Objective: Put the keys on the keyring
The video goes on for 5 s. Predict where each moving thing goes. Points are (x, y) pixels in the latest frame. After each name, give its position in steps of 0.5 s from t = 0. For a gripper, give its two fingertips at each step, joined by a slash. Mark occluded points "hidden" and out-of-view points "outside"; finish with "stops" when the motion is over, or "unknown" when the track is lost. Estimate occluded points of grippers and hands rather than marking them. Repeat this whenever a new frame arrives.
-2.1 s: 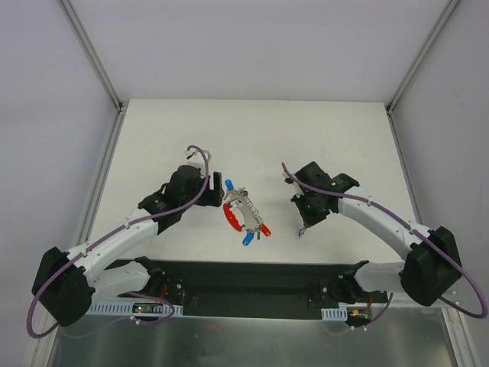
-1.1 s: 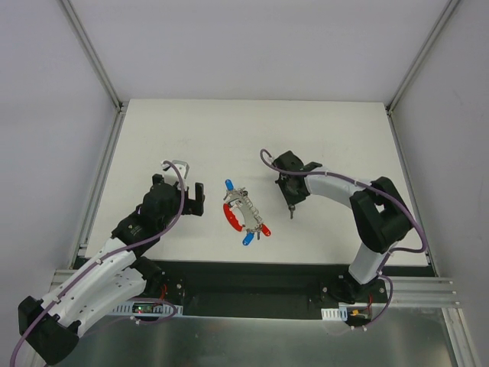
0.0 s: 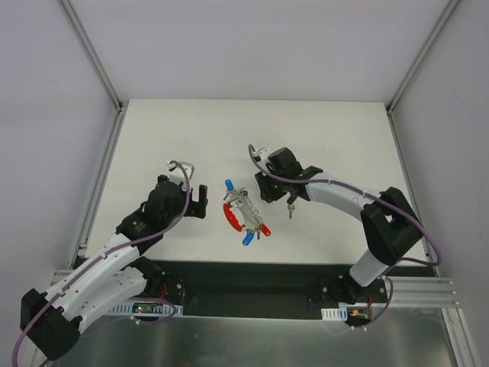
robot's left gripper: (181, 191)/(207, 199) (183, 191)/(209, 200) (184, 192)/(209, 201) (184, 192)/(209, 201) (181, 190)/(208, 200) (183, 190)/(208, 199) (187, 192)/(212, 201) (190, 193)/(214, 203) (192, 196)/(216, 206) stops
robot's right gripper: (262, 197)/(267, 194) (251, 204)/(255, 200) (248, 203)/(251, 200) (247, 204)/(249, 202) (247, 204)/(247, 204) (252, 207)/(252, 207) (251, 205)/(251, 205) (254, 205)/(258, 201) (256, 206)/(258, 202) (249, 207)/(252, 202) (247, 208)/(249, 203)

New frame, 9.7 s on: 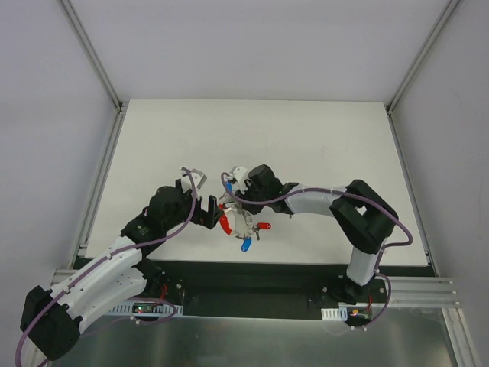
metal keyring holder with red handle and tagged keys: (239, 216) (241, 215) (243, 214) (245, 215) (272, 206) stops
silver key with black tag: (293, 208) hidden hidden hidden hidden (311, 209) stops
robot's left gripper: (202, 198)/(224, 210) (200, 198)/(222, 209) (202, 196)/(224, 207) (208, 194)/(228, 206) (223, 173)/(238, 196) (215, 174)/(233, 196) (193, 178)/(216, 196) (188, 176)/(213, 193) (177, 170)/(204, 186) stops
robot's right gripper: (243, 207)/(245, 204) (245, 204)/(245, 204) (251, 200)/(251, 200) (254, 203)/(254, 203) (256, 179)/(256, 179) (271, 191)/(274, 187) (267, 206)/(270, 203) (251, 224)/(256, 219) (265, 210)/(274, 204) (250, 237)/(259, 230) (262, 204)/(270, 197)

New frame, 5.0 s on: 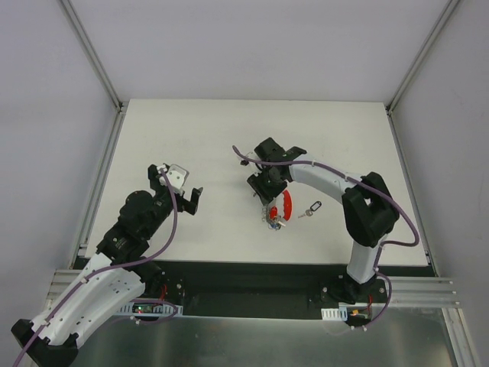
metal keyring holder with red handle and tagged keys: (274, 207) (275, 207) (272, 207) (270, 213) (269, 214) (269, 214) (269, 214) (269, 214) (271, 215) (272, 216) (264, 215)
robot's left gripper: (175, 170)/(202, 186) (175, 171)/(202, 187) (175, 171)/(202, 187) (176, 171)/(202, 187) (176, 172)/(202, 187) (176, 173)/(202, 189) (176, 173)/(202, 189) (176, 173)/(202, 189) (176, 173)/(203, 189) (177, 174)/(203, 190) (196, 177)/(217, 197)
robot's right gripper: (264, 203)/(271, 197) (265, 201)/(268, 197) (262, 203)/(262, 203) (258, 209)/(258, 208) (256, 203)/(259, 197) (253, 207)/(255, 202) (253, 212)/(255, 208) (256, 210)/(257, 207) (259, 212)/(260, 209) (263, 210)/(263, 210) (264, 199)/(264, 199)

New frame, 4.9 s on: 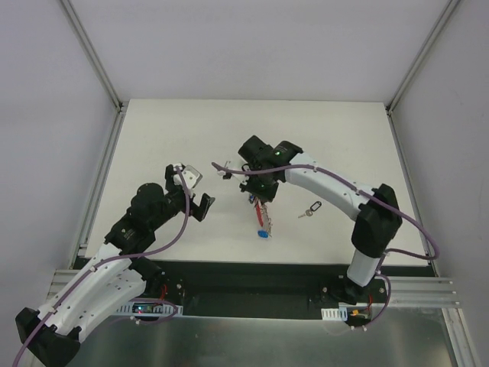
metal keyring holder with red handle and tagged keys: (262, 215) (273, 217) (267, 222) (265, 217) (271, 222) (271, 228) (266, 229) stops
robot's left gripper: (192, 177)/(215, 197) (229, 174)/(241, 199) (254, 187)/(256, 207) (260, 192)/(261, 201) (225, 185)/(235, 201) (192, 182)/(211, 195) (192, 186)/(210, 199) (194, 188)/(213, 201) (201, 192)/(218, 206) (215, 200)/(229, 214) (245, 201)/(249, 215)
robot's right gripper: (264, 200)/(264, 200) (275, 200)/(275, 200) (270, 204)/(270, 204) (263, 202)/(263, 202) (271, 212)/(271, 212) (267, 216)/(267, 216) (253, 223)/(253, 221) (252, 223)/(253, 218) (255, 223)/(257, 218) (259, 214)/(263, 211) (276, 205)/(288, 200)

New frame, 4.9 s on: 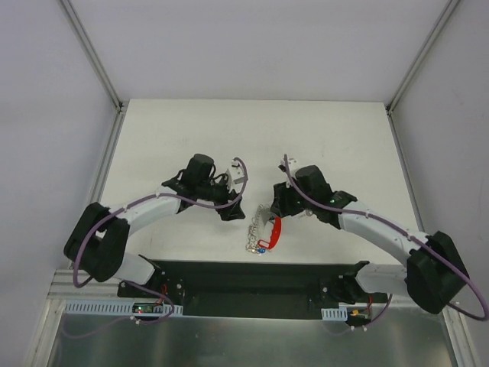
metal keyring holder with red handle and tagged keys: (266, 229) (266, 229) (266, 229) (266, 229) (267, 229) (260, 225) (258, 202) (260, 188) (260, 186) (251, 191) (239, 199)
robot's left gripper: (241, 199)/(247, 215) (252, 212)/(252, 220) (256, 214)/(256, 219) (258, 216)/(258, 221) (257, 221)/(257, 221) (254, 214)/(254, 214) (253, 191)/(253, 191) (258, 174)/(258, 174) (260, 172)/(260, 172) (252, 177)/(252, 178) (239, 186)/(239, 186)
robot's right gripper: (271, 209)/(281, 205) (293, 194)/(309, 191) (295, 198)/(311, 194) (295, 200)/(310, 196) (294, 200)/(310, 196) (293, 202)/(309, 197) (285, 183)/(299, 175) (269, 177)/(277, 169) (271, 166)/(274, 158) (293, 174)/(302, 169) (311, 209)/(320, 210)

